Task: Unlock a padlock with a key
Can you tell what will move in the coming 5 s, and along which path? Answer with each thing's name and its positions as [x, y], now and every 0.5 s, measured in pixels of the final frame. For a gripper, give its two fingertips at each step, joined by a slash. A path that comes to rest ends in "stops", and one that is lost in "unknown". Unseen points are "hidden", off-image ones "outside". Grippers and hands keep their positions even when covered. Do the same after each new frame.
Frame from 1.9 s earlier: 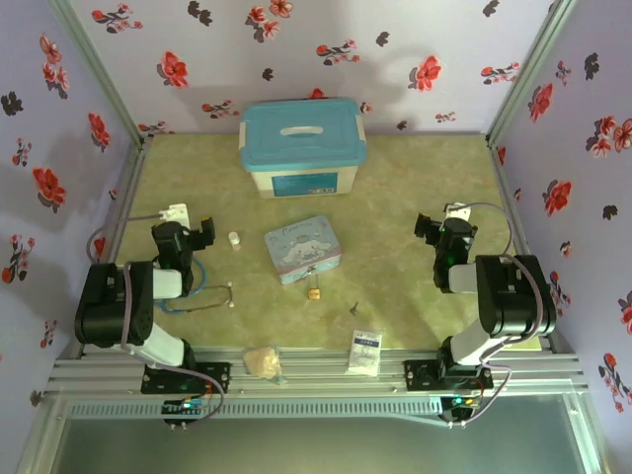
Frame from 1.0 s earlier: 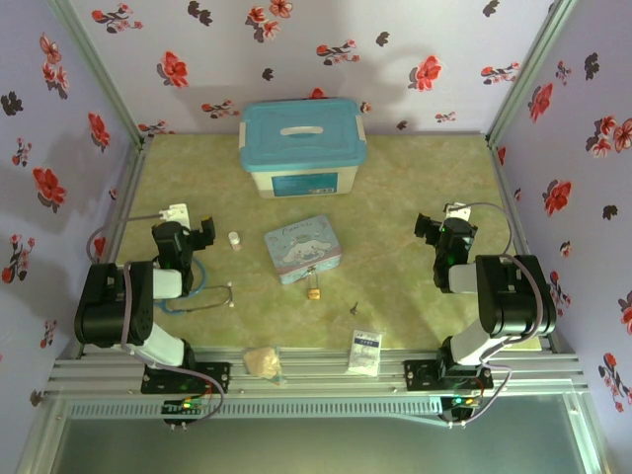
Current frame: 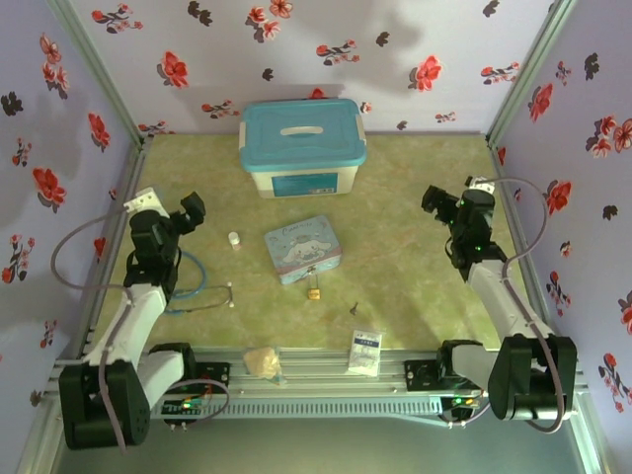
robot's left gripper: [156, 208]/[187, 192] [233, 237]/[260, 229] [265, 257]/[291, 253] [274, 262]/[300, 258] [275, 267]/[303, 263] [271, 264]/[298, 261] [270, 264]/[298, 261] [270, 256]/[295, 252] [270, 261]/[296, 256] [287, 261]/[304, 250] [313, 261]/[326, 247]
robot's right gripper: [436, 191]/[469, 205] [363, 261]/[393, 261] [348, 301]/[369, 296] [346, 310]/[360, 305] [346, 310]/[353, 308] [351, 301]/[354, 299] [353, 301]/[358, 297] [356, 299]/[363, 295] [359, 297]/[360, 297] [355, 278]/[355, 278] [336, 277]/[336, 277]

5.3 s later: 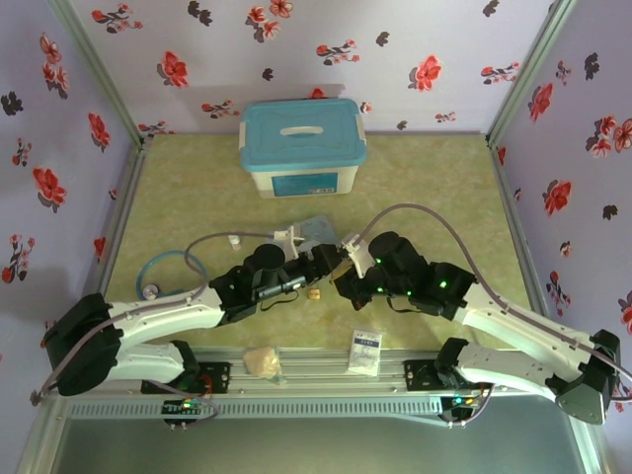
small metal key: [333, 279] [333, 278] [327, 272] [323, 248] [316, 234] [312, 230] [311, 230] [311, 233] [315, 240] [316, 242] [312, 236]
robot's left gripper: [333, 258]/[344, 249] [341, 260]/[341, 260] [329, 251]/[329, 251] [324, 219]/[324, 219] [315, 209]/[315, 209] [310, 205]/[310, 205] [308, 206]/[308, 206] [305, 208]/[306, 207] [307, 213]/[311, 212] [315, 225]/[318, 224] [316, 224]/[316, 224]
robot's right gripper: [334, 281]/[334, 281] [336, 281]/[336, 280] [327, 283]/[350, 266] [320, 259]/[329, 248] [323, 237]/[325, 233] [319, 233]/[319, 232] [315, 232]/[315, 230] [317, 232]/[317, 232] [323, 243]/[323, 243] [322, 244]/[322, 244] [318, 243]/[324, 238]

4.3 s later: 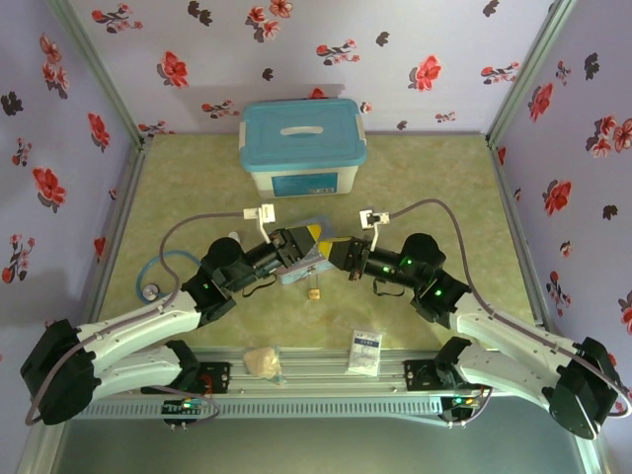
small metal key: [318, 244] [314, 239] [310, 233] [308, 229] [307, 228] [309, 229] [317, 237] [338, 255] [350, 264] [354, 268] hidden
robot's left gripper: [314, 224]/[318, 223] [317, 225]/[317, 225] [309, 217]/[309, 217] [305, 208]/[305, 208] [304, 208]/[304, 208] [304, 208]/[304, 208] [287, 217]/[295, 210] [297, 255]/[320, 251] [302, 281]/[329, 280] [300, 275]/[322, 274] [307, 281]/[317, 280]
robot's right gripper: [322, 244]/[322, 243] [321, 243]/[321, 243] [314, 234]/[318, 231] [315, 232]/[315, 230] [312, 233]/[312, 232] [313, 233]/[313, 233] [322, 237]/[322, 237] [348, 256]/[348, 256] [356, 267]/[356, 267] [360, 269]/[360, 269] [362, 273]/[362, 273]

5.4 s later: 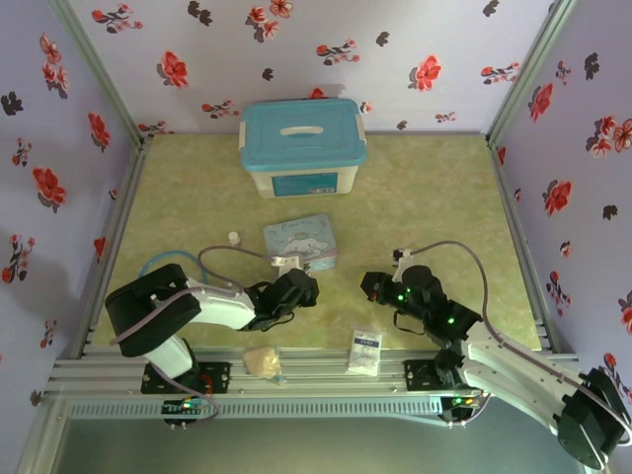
small metal key: hidden hidden [326, 276] [322, 274] [319, 273] [316, 272] stops
brass padlock: hidden hidden [305, 268] [306, 264] [307, 261] [306, 258] [306, 255] stops
robot's left gripper: [311, 282]/[315, 281] [307, 278]/[310, 276] [309, 270]/[311, 268] [308, 266]/[310, 264] [309, 261]/[310, 259] [309, 257]/[310, 255] [308, 254]/[309, 252] stops
robot's right gripper: [362, 277]/[362, 277] [336, 280]/[336, 280] [322, 286]/[322, 286] [320, 283]/[320, 283] [324, 278]/[324, 278] [317, 277]/[317, 278] [317, 276]/[317, 276] [321, 274]/[321, 274] [323, 277]/[323, 277] [320, 273]/[320, 274] [322, 270]/[322, 270]

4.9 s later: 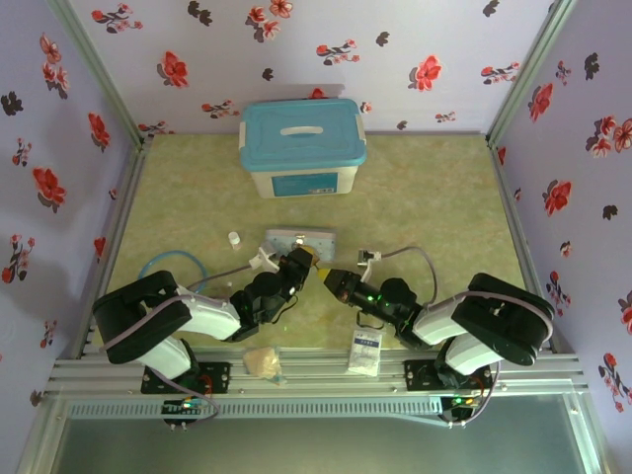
small metal key: [317, 268] [315, 264] [314, 263] [314, 262] [316, 263] [316, 262] [317, 263] [320, 263] [323, 262] [326, 260] [334, 266]
brass padlock: [309, 253] [306, 250] [305, 249] [304, 249] [306, 250] [306, 250] [307, 251] [310, 252] [313, 252] [316, 253] [323, 259]
light blue cartoon tin box: [300, 245] [297, 243] [296, 242] [295, 241] [297, 238] [298, 236] [299, 235] [302, 235] [306, 234] [310, 233] [319, 236]
robot's left gripper: [310, 249]/[310, 247] [307, 248]/[308, 246] [309, 248]/[309, 246] [305, 247]/[305, 245] [307, 249]/[307, 246] [307, 249]/[307, 247] [308, 250]/[309, 248] [310, 251]/[311, 249] [311, 250]/[312, 247] [318, 252]/[318, 250] [324, 257]/[325, 254]
robot's right gripper: [321, 272]/[321, 272] [318, 268]/[318, 268] [321, 268]/[321, 268] [319, 266]/[319, 266] [321, 269]/[321, 269] [319, 268]/[319, 268] [322, 269]/[322, 269] [326, 267]/[326, 267] [328, 262]/[328, 262] [332, 258]/[332, 258] [338, 263]/[338, 263]

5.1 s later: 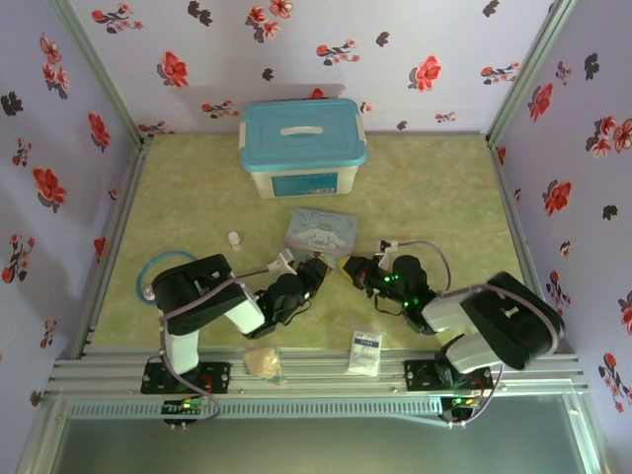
small metal key: [337, 268] [355, 273] [354, 256] [346, 252] [337, 248] [330, 245] [328, 244] [329, 241] [336, 235] [336, 234] [314, 246]
brass padlock: [325, 261] [330, 271] [322, 271] [322, 273] [322, 276] stops
robot's left gripper: [325, 261]/[326, 258] [332, 267]/[333, 265] [323, 278]/[330, 266] [316, 258]/[323, 244] [325, 254]/[327, 239] [327, 249]/[325, 234] [326, 248]/[325, 240] [322, 247]/[322, 245] [319, 244]/[319, 244] [324, 237]/[324, 237] [314, 238]/[314, 238]
robot's right gripper: [340, 263]/[340, 263] [360, 263]/[360, 263] [359, 252]/[359, 252] [354, 236]/[354, 236] [335, 239]/[335, 239] [332, 247]/[332, 247] [333, 245]/[333, 245] [331, 246]/[331, 246] [340, 242]/[351, 252] [341, 230]/[346, 236] [316, 244]/[316, 246]

